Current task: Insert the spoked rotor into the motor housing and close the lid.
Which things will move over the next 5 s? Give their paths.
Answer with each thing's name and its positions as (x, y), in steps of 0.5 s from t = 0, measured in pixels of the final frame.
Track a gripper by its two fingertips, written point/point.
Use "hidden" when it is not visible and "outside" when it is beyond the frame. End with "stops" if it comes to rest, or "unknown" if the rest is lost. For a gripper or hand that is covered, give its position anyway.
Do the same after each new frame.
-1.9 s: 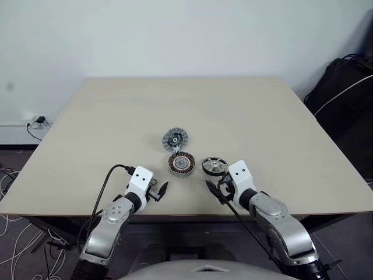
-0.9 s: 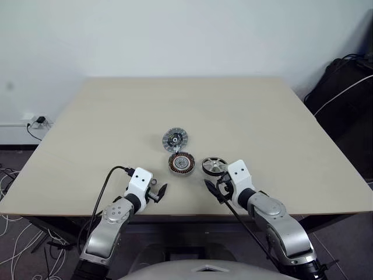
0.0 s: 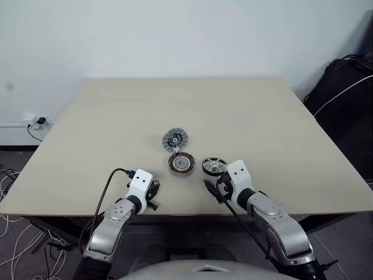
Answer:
small metal ring: (153, 182) hidden hidden hidden hidden (182, 163) (182, 163) (181, 163) stops
left gripper: (153, 181)/(159, 183) (174, 158)/(179, 160) (180, 157)/(185, 159) (181, 155)/(189, 158) (175, 158)/(185, 161) (163, 174)/(168, 175) (160, 180)/(166, 180) (161, 180)/(166, 181) (163, 179)/(168, 179) stops
right gripper: (203, 179)/(224, 170) (201, 178)/(223, 169) (201, 177)/(222, 169) (201, 177)/(222, 169) (198, 172)/(214, 165) (191, 160)/(194, 157) (180, 160)/(182, 158) stops

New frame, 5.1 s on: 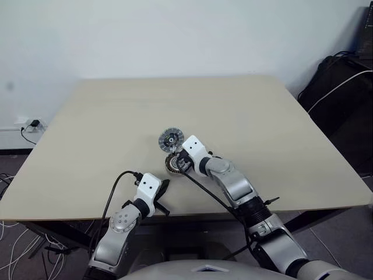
right gripper: (178, 162)/(181, 159) (177, 162)/(180, 159) (177, 162)/(180, 160) (178, 163)/(181, 161) (176, 163)/(179, 161) (175, 162)/(178, 160) (175, 163)/(178, 160) (174, 163)/(177, 161) (184, 158)/(188, 156) (200, 153)/(203, 150) (206, 158)/(207, 154)

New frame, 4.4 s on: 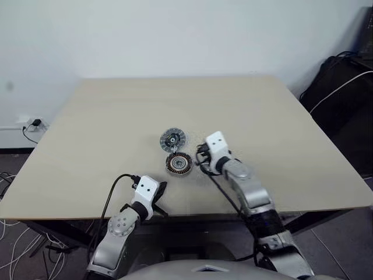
spoked rotor: (212, 165) (212, 165) (212, 165) (211, 164) (209, 159) (206, 153) (194, 149) (180, 153) (177, 157) (178, 160) (180, 163)
right gripper: (199, 152)/(202, 149) (205, 157)/(206, 153) (210, 162)/(210, 158) (214, 164)/(210, 157) (212, 161)/(209, 154) (210, 157)/(208, 151) (199, 153)/(197, 148) (185, 157)/(183, 152) (183, 161)/(181, 156) (186, 159)/(184, 153) (187, 155)/(185, 150)

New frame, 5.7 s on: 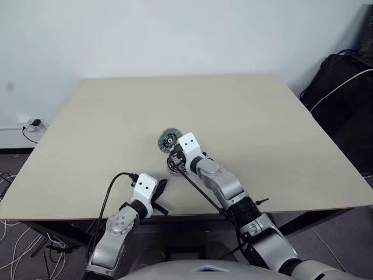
spoked rotor: (180, 163) (180, 163) (180, 163) (180, 163) (181, 163) (188, 163) (204, 167) (201, 174) (197, 175) (199, 176) (201, 176)
motor housing with copper coils: (180, 164) (180, 164) (180, 164) (180, 164) (181, 164) (188, 164) (204, 169) (201, 175) (197, 177) (199, 178) (201, 178)
round gray motor lid: (170, 141) (170, 141) (170, 141) (171, 141) (173, 140) (186, 140) (215, 145) (220, 157) (215, 157) (216, 157) (219, 158)
right gripper: (173, 157)/(177, 155) (176, 161)/(179, 158) (180, 164)/(181, 159) (178, 165)/(179, 159) (180, 168)/(180, 157) (186, 171)/(188, 156) (197, 172)/(205, 161) (191, 176)/(201, 166) (189, 179)/(197, 170) (203, 189)/(205, 180) (200, 186)/(202, 177)

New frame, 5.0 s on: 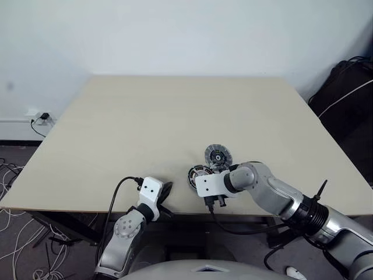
round gray motor lid: (219, 158) (215, 157) (223, 159) (221, 160) (222, 160) (221, 162) (221, 162) (218, 161) (208, 162) (198, 172) (199, 171)
right gripper: (200, 186)/(202, 177) (200, 186)/(202, 174) (192, 179)/(199, 166) (189, 177)/(198, 164) (168, 176)/(177, 164) (202, 108)/(215, 103) (247, 155)/(262, 146) (221, 166)/(235, 157) (208, 162)/(221, 155) (194, 167)/(207, 159) (194, 165)/(207, 154)

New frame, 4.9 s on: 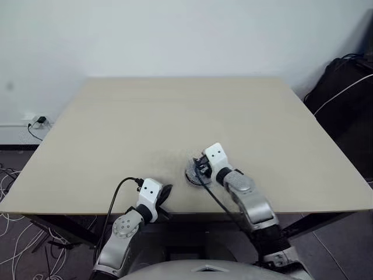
left gripper: (168, 184)/(173, 185) (168, 182)/(173, 183) (167, 183)/(171, 184) (165, 184)/(170, 185) (165, 184)/(170, 185) (166, 183)/(171, 184) (166, 183)/(171, 184) (166, 183)/(170, 183) (168, 171)/(173, 172) (185, 158)/(188, 160) (189, 164)/(192, 166)
right gripper: (194, 164)/(207, 155) (193, 171)/(205, 153) (189, 181)/(199, 162) (190, 179)/(199, 161) stops

